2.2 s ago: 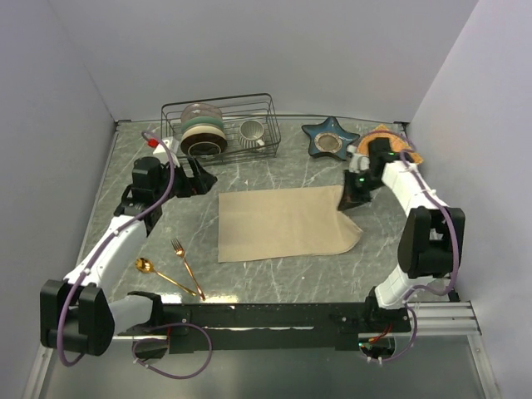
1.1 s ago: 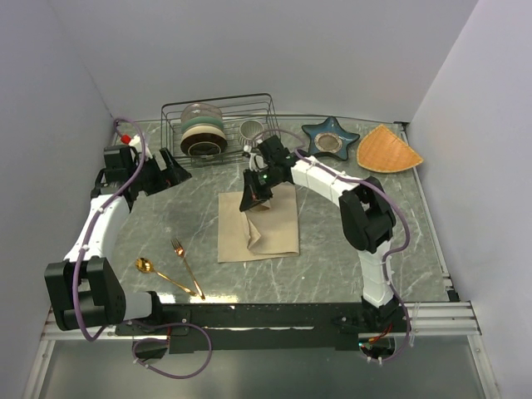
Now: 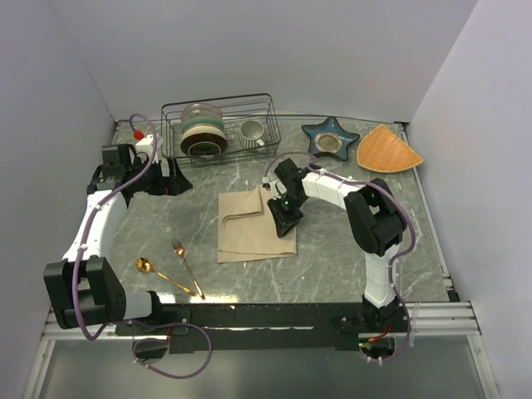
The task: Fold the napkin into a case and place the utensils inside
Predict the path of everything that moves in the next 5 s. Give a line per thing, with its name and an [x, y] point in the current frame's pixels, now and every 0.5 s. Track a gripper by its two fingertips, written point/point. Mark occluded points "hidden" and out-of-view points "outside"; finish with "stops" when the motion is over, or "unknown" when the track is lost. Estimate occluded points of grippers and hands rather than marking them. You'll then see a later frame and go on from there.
beige cloth napkin: [257, 225] [274, 215] [274, 215] [272, 220] [298, 223] [299, 224] [299, 224] [298, 224] [288, 223] [283, 222] [282, 222]
robot's left gripper: [170, 184]/[191, 185] [170, 185]/[191, 189] [170, 184]/[191, 187] [164, 183]/[185, 184] [165, 188]/[184, 188] [166, 187]/[184, 188] [167, 187]/[185, 188] [175, 186]/[190, 189] [161, 192]/[175, 192] [200, 200]/[205, 204] [261, 204]/[261, 204]
robot's right gripper: [279, 235]/[283, 234] [295, 187]/[301, 184] [252, 200]/[263, 196] [246, 235]/[255, 228] [299, 230]/[304, 217] [279, 221]/[290, 212] [257, 235]/[265, 228] [297, 216]/[303, 213] [264, 226]/[268, 221] [273, 227]/[278, 223] [303, 228]/[308, 227]

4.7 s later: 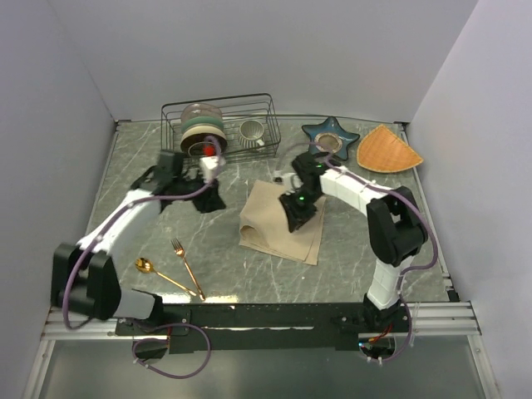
beige cloth napkin: [282, 222] [282, 222] [273, 230] [269, 232] [269, 232] [268, 232] [264, 230] [259, 226] stops
robot's left gripper: [223, 202]/[225, 205] [255, 218]/[255, 218] [238, 238]/[239, 240] [227, 243]/[229, 250] [242, 238]/[244, 252] [243, 232]/[247, 248] [241, 235]/[245, 250] [260, 230]/[265, 247] [284, 243]/[287, 260] [285, 248]/[287, 258] [285, 249]/[286, 255]
robot's right gripper: [291, 231]/[296, 228] [301, 225]/[307, 224] [274, 226]/[279, 223] [290, 221]/[297, 218] [290, 245]/[300, 245] [287, 249]/[302, 251] [284, 249]/[296, 252] [284, 237]/[297, 240] [287, 239]/[298, 243] [288, 243]/[299, 247] [288, 243]/[299, 247]

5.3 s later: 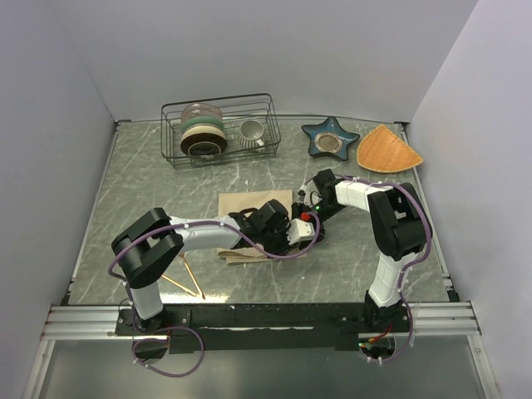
robot's left gripper: [285, 247]/[286, 255] [285, 247]/[285, 248] [284, 246]/[284, 247] [285, 246]/[285, 247] [257, 225]/[262, 246] [224, 250]/[224, 268] [221, 242]/[221, 261] [224, 248]/[223, 260] [223, 253]/[223, 255] [230, 241]/[230, 241] [231, 254]/[231, 255]
robot's right gripper: [287, 243]/[300, 247] [286, 243]/[297, 247] [285, 241]/[294, 247] [285, 242]/[289, 244] [286, 242]/[286, 242] [288, 242]/[288, 242] [289, 242]/[289, 242] [289, 243]/[289, 243] [289, 241]/[289, 241] [295, 233]/[295, 233] [299, 242]/[299, 242]

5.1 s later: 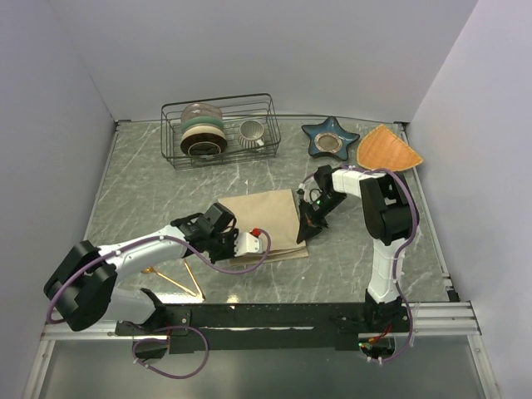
robot's left gripper: [231, 255]/[231, 256] [229, 255]/[229, 267] [231, 246]/[233, 253] [229, 249]/[230, 252] [232, 185]/[245, 209] [238, 146]/[260, 158] [253, 185]/[265, 180] [245, 190]/[256, 177] [236, 195]/[245, 184] [239, 248]/[250, 237] [239, 245]/[249, 233]
robot's right gripper: [298, 243]/[298, 243] [298, 244]/[302, 245] [293, 223]/[301, 223] [289, 240]/[296, 241] [281, 190]/[296, 188] [281, 144]/[299, 140] [268, 178]/[279, 187] [268, 182]/[278, 193] [272, 179]/[283, 190] [261, 229]/[273, 239] [270, 226]/[282, 238]

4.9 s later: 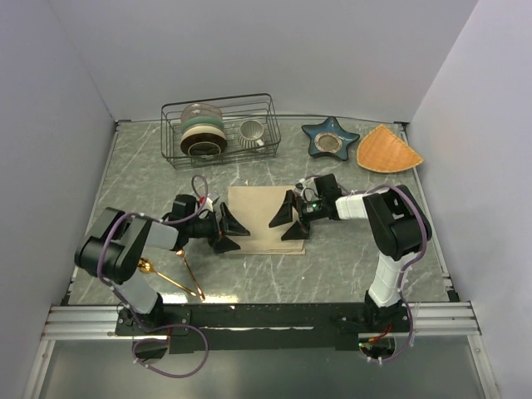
robot's left gripper: [239, 246]/[249, 234] [248, 216]/[258, 207] [239, 223]/[248, 210] [246, 182]/[254, 172] [243, 194]/[252, 180] [242, 202]/[251, 192] [239, 245]/[251, 233] [232, 225]/[248, 218] [245, 232]/[247, 234] [239, 242]/[241, 243] [229, 237]/[232, 239]
robot's right gripper: [270, 226]/[282, 237] [264, 206]/[275, 214] [269, 216]/[279, 226] [266, 187]/[275, 197] [272, 182]/[280, 196] [265, 202]/[274, 214] [266, 237]/[277, 248] [270, 220]/[281, 227] [275, 188]/[283, 187] [287, 206]/[294, 204] [292, 220]/[298, 218]

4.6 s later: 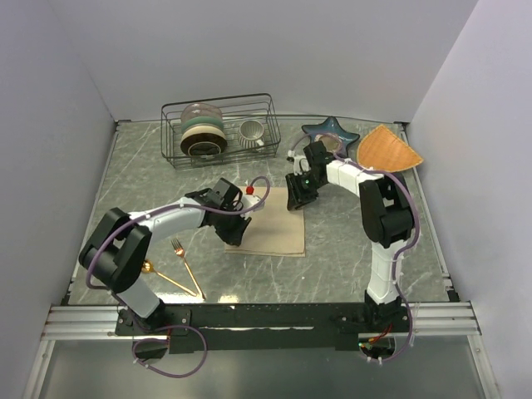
beige cloth napkin: [264, 221] [264, 225] [265, 233] stops
robot's left gripper: [238, 242]/[240, 244] [227, 234]/[230, 237] [231, 219]/[238, 231] [261, 257]/[260, 271] [267, 270]/[264, 283] [269, 273]/[268, 278] [272, 263]/[272, 263] [272, 200]/[272, 201] [265, 195]/[265, 196] [265, 197]/[265, 198] [264, 193]/[265, 193]
robot's right gripper: [288, 209]/[295, 207] [293, 225]/[299, 223] [283, 243]/[291, 242] [287, 224]/[294, 224] [286, 223]/[294, 224] [288, 222]/[296, 223] [289, 223]/[297, 224] [296, 210]/[304, 212] [297, 213]/[304, 214] [298, 217]/[305, 218] [298, 217]/[305, 218]

